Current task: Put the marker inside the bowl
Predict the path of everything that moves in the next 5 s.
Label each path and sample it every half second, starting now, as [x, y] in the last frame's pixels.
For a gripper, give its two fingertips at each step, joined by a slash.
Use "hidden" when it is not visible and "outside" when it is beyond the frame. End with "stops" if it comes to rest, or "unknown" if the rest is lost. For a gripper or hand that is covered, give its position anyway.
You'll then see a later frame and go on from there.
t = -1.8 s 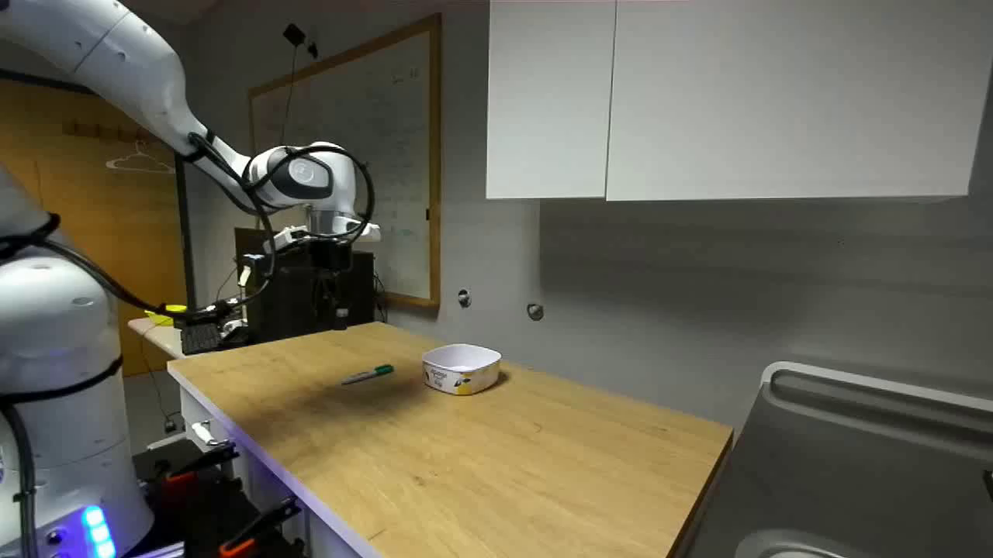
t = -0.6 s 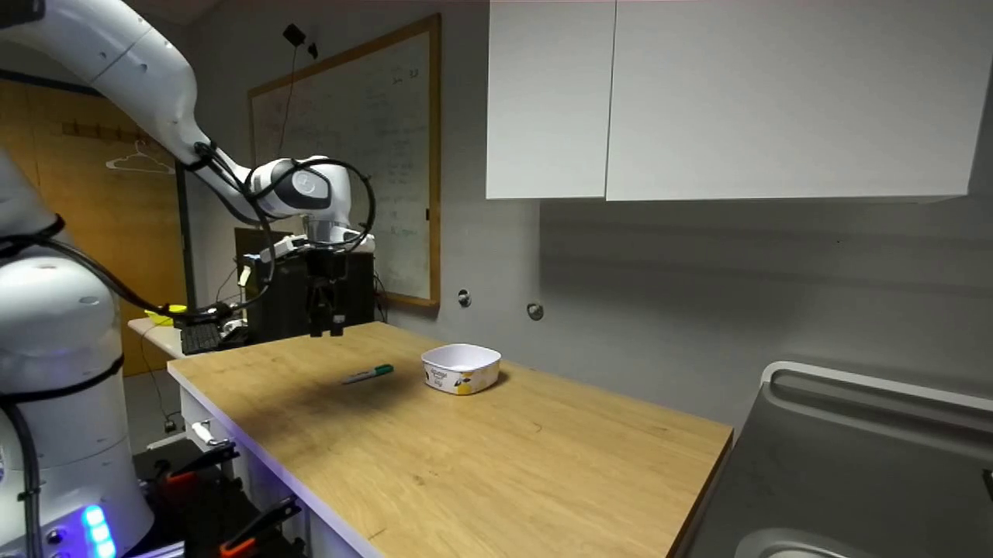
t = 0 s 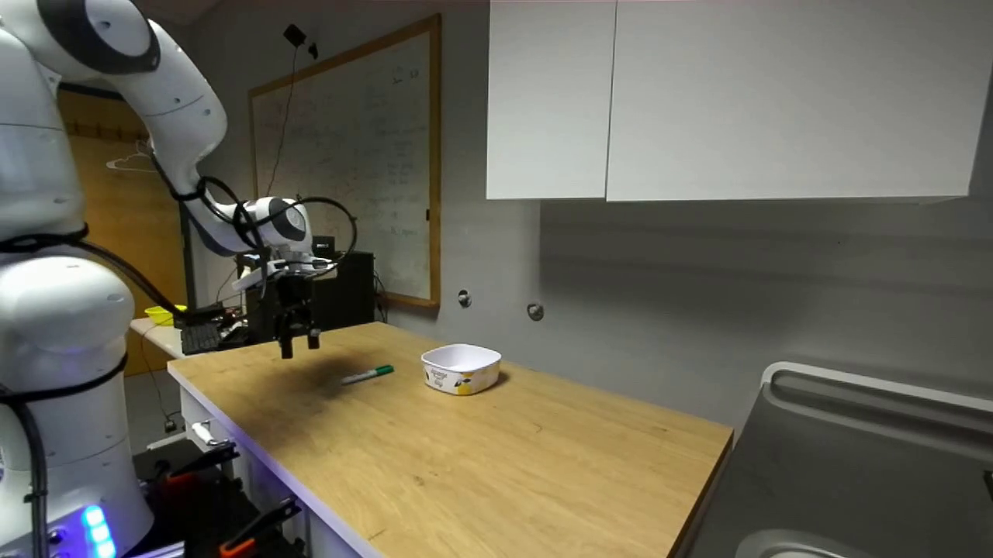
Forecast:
gripper: [316, 347]/[291, 356] [315, 321]/[288, 330] [325, 320]/[298, 327] [347, 330]/[320, 332] [353, 353]/[327, 352] [350, 374]/[324, 371] [354, 363]/[328, 360] [368, 372]/[342, 369] [374, 377]/[354, 375] [371, 373]/[365, 372] [371, 370]/[366, 370]

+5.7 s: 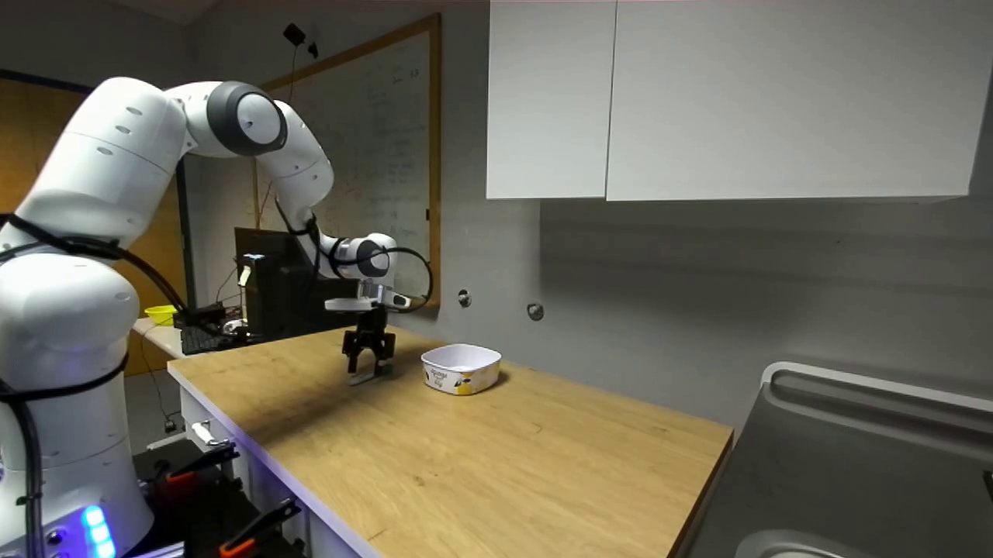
green-capped marker: [369, 375] [369, 375] [369, 375] [369, 368] [367, 339] [383, 307] [412, 297] [425, 302] [435, 309] [445, 316] [444, 320]
gripper: [378, 374]/[354, 372] [375, 378]/[355, 377] [370, 377]/[362, 377] [368, 373]/[361, 373] [364, 344]/[357, 344] [387, 307]/[380, 309] [414, 295]/[407, 297] [436, 308]/[429, 310] [448, 316]/[441, 319] stops

